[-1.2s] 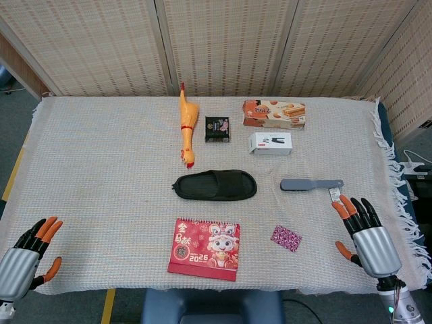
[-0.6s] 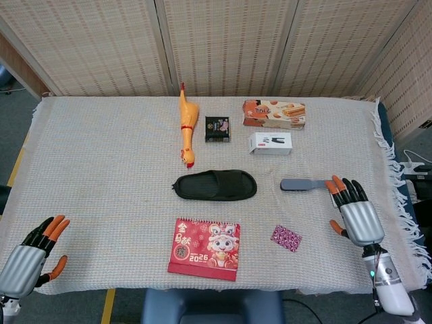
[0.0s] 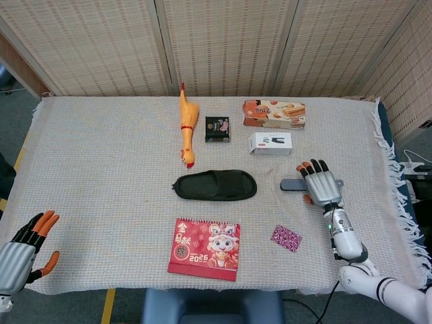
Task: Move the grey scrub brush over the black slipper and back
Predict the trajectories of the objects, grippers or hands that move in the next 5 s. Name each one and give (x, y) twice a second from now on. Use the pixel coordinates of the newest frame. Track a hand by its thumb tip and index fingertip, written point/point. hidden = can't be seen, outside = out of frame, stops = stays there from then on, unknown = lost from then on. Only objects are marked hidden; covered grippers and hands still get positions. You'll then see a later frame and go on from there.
grey scrub brush: (311, 184) (311, 184) (311, 184) (311, 184) (307, 179) (296, 173) (268, 174) (252, 176) (244, 177) (245, 178) (236, 178)
right robot hand: (305, 196)/(298, 167) (302, 195)/(297, 173) (300, 191)/(296, 172) (299, 189)/(296, 173) (295, 184)/(292, 169) (283, 179)/(281, 163) (255, 181)/(253, 164) (239, 183)/(236, 166) (231, 184)/(228, 167) (233, 184)/(229, 167) (223, 185)/(220, 168)

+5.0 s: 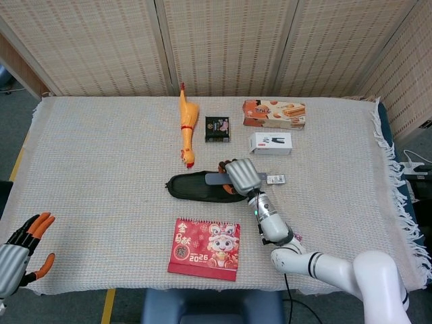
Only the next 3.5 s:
grey scrub brush: (236, 178) (248, 178) (236, 180) (254, 177) (282, 178) (326, 193) (325, 200) (325, 200)
left robot hand: (53, 254)/(54, 217) (54, 256)/(55, 219) (52, 255)/(54, 218) (53, 256)/(55, 219) (55, 258)/(58, 220) (62, 259)/(66, 222) stops
right robot hand: (223, 185)/(220, 168) (236, 186)/(232, 169) (224, 186)/(219, 170) (242, 185)/(237, 168) (269, 185)/(264, 169) (313, 199)/(308, 183) (314, 207)/(308, 188) (327, 212)/(317, 176)

